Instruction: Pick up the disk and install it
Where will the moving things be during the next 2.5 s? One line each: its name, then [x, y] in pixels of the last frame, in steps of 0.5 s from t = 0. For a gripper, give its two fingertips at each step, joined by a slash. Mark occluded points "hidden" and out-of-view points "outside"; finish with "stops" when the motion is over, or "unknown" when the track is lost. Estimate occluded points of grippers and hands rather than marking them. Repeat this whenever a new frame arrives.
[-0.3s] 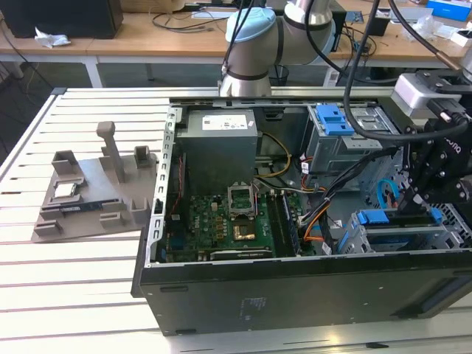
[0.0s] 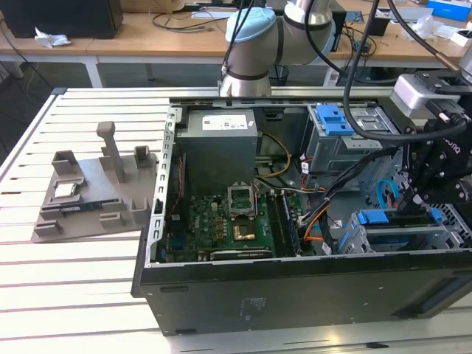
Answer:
black robot gripper: [403, 210]/[406, 212] [403, 211]/[405, 213] [403, 211]/[405, 213] [405, 208]/[407, 210] [413, 197]/[415, 200] [424, 182]/[427, 184]

